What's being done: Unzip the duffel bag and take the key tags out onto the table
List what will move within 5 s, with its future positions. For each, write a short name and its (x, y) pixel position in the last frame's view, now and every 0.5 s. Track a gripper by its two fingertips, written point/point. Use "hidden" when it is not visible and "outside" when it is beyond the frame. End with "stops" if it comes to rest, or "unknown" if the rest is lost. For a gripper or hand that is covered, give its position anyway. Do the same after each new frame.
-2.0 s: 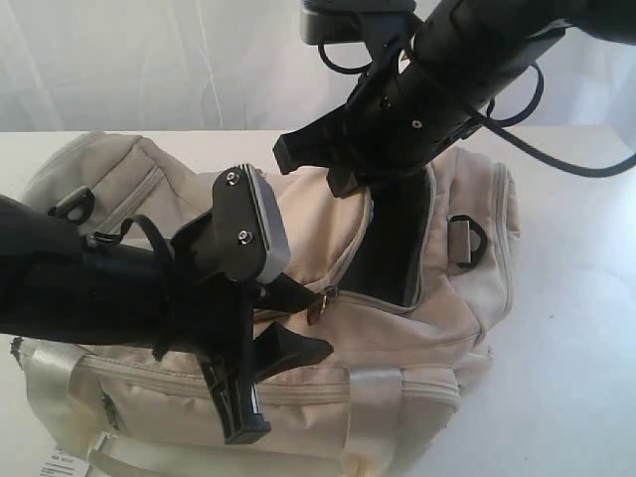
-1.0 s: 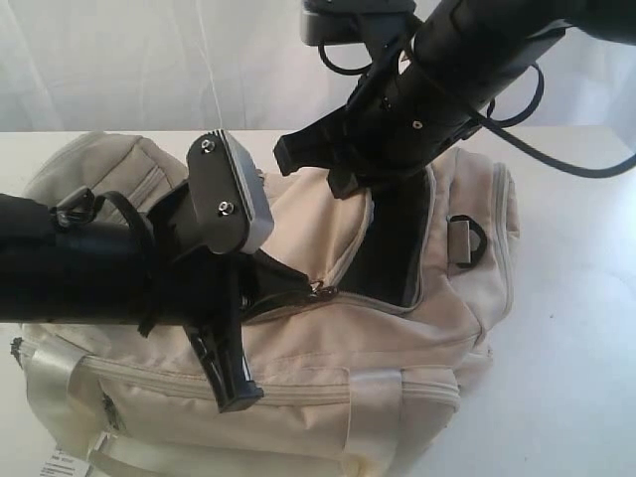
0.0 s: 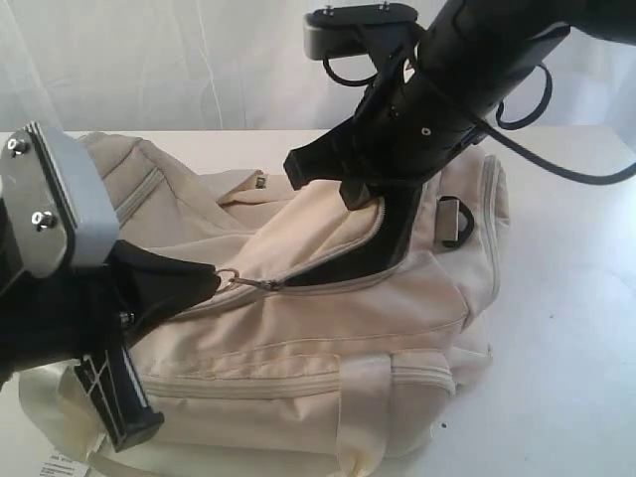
robot's left gripper: (106, 189)/(113, 194) (20, 203)/(27, 206) outside outside outside outside outside/(5, 184) outside outside stops
robot's right gripper: (404, 177)/(405, 177) (420, 176)/(421, 176) (435, 173)/(436, 173) (449, 197)/(450, 197) (452, 205)/(453, 204) (454, 206)/(455, 206) (453, 204)/(455, 203) (396, 169)/(437, 147) (165, 238)/(209, 186) (145, 257)/(177, 220) (153, 261)/(179, 232)

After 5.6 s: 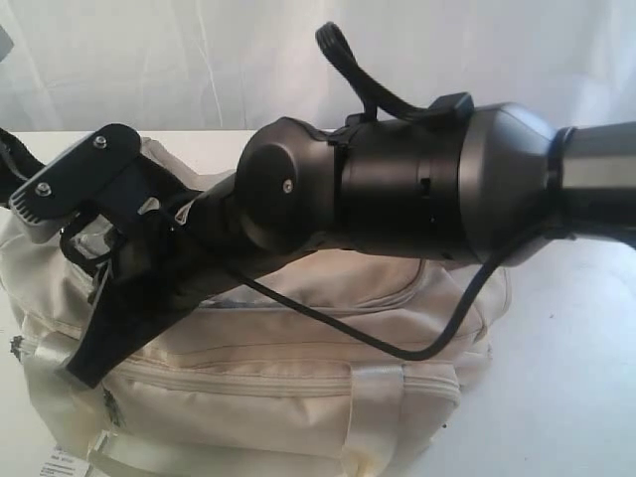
robot's left gripper: outside outside (10, 56)/(16, 57) (36, 41)/(41, 42) (62, 23)/(67, 24) outside outside outside outside (71, 201)/(75, 205) (86, 202)/(89, 205)
robot's right gripper: (166, 253)/(168, 251) (167, 255)/(168, 254) (166, 270)/(171, 265) (164, 287)/(174, 277) (164, 288)/(174, 278) (154, 291)/(180, 264) (323, 254)/(361, 215) (548, 224)/(548, 223) (550, 245)/(550, 245) (446, 227)/(446, 227) (305, 210)/(305, 209)

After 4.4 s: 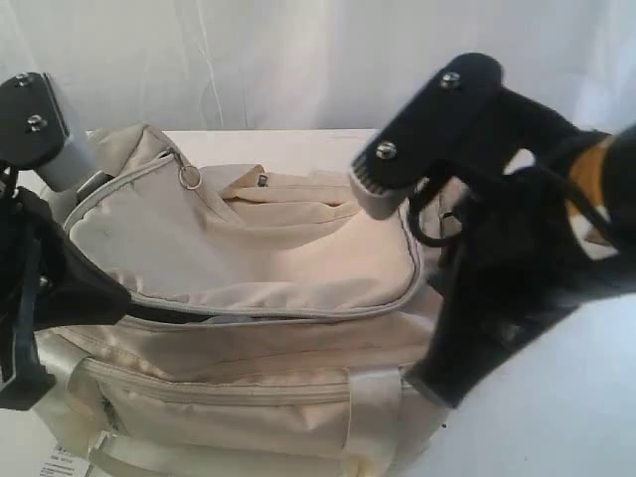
robot's left gripper: (60, 196)/(63, 199) (85, 202)/(88, 205) (86, 203)/(89, 206) (86, 206)/(89, 209) (86, 207)/(89, 210) (86, 207)/(89, 210) (86, 208)/(90, 212) (92, 213)/(95, 216) (93, 218)/(96, 221) (91, 223)/(94, 226) (71, 221)/(75, 224)
robot's right gripper: (488, 254)/(488, 254) (307, 230)/(307, 230) (332, 238)/(337, 224) (350, 261)/(364, 221) (344, 281)/(355, 253) (362, 264)/(362, 263) (396, 184)/(396, 183) (407, 82)/(408, 82) (404, 84)/(450, 58) (313, 147)/(359, 138) (235, 323)/(269, 306)

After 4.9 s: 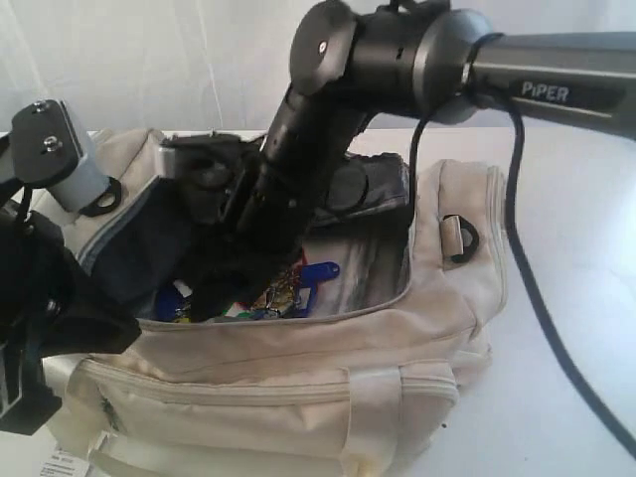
bunch of colorful key tags: (243, 287) (243, 287) (244, 288) (244, 290) (250, 285) (255, 281) (257, 283) (259, 283) (263, 274) (246, 235) (279, 144)
robot's right gripper: (249, 287)/(286, 272) (228, 397)/(259, 376) (264, 250)/(300, 213) (280, 295)/(318, 254) (308, 275)/(310, 272) (323, 241)/(324, 241) (307, 296)/(321, 250) (320, 304)/(326, 286) (310, 248)/(316, 232) (303, 193)/(311, 177) (352, 71)/(364, 53)

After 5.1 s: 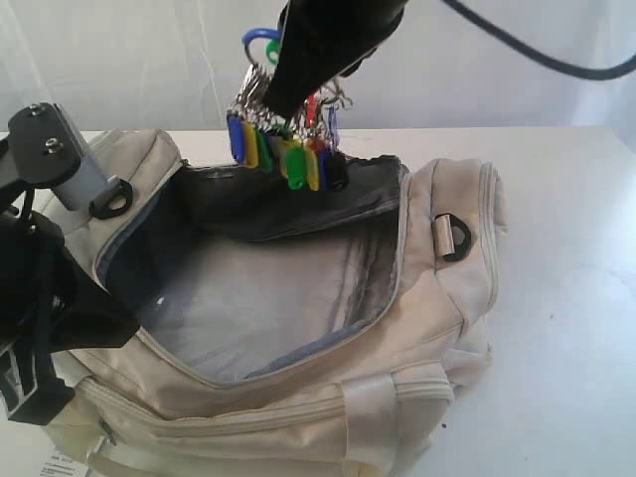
bunch of colorful key tags: (288, 124) (386, 108) (481, 115) (503, 209) (520, 302) (509, 346) (497, 352) (504, 355) stops
robot's left gripper: (75, 219)/(78, 222) (75, 220)/(78, 223) (75, 221)/(78, 224) (75, 221)/(78, 224) (75, 222)/(78, 225) (75, 222)/(79, 225) (75, 222)/(79, 225) (76, 222)/(79, 225) (79, 191)/(83, 194) (81, 182)/(85, 184) outside
robot's right gripper: (369, 46)/(383, 27) outside (604, 8)/outside outside (632, 256)/outside (505, 298)/(521, 291) (480, 306)/(495, 299) (487, 317)/(532, 294) (608, 283)/(608, 283) (621, 277)/(621, 277) (621, 276)/(621, 276)

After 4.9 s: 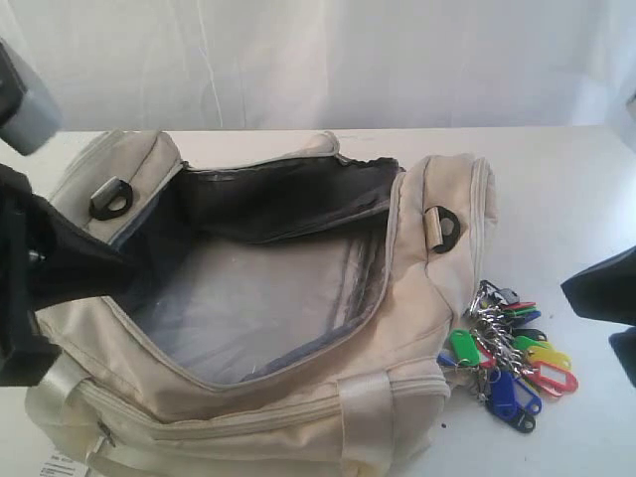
robot's left gripper: (43, 152)/(47, 155) outside outside outside outside outside outside outside outside outside outside
robot's right gripper: (621, 276)/(621, 276) (621, 276)/(621, 276) (620, 275)/(620, 275) (620, 275)/(620, 274) (620, 275)/(620, 274) (620, 273)/(620, 273) (620, 273)/(620, 273) (620, 273)/(620, 273) (620, 273)/(620, 273) (619, 273)/(619, 273) outside

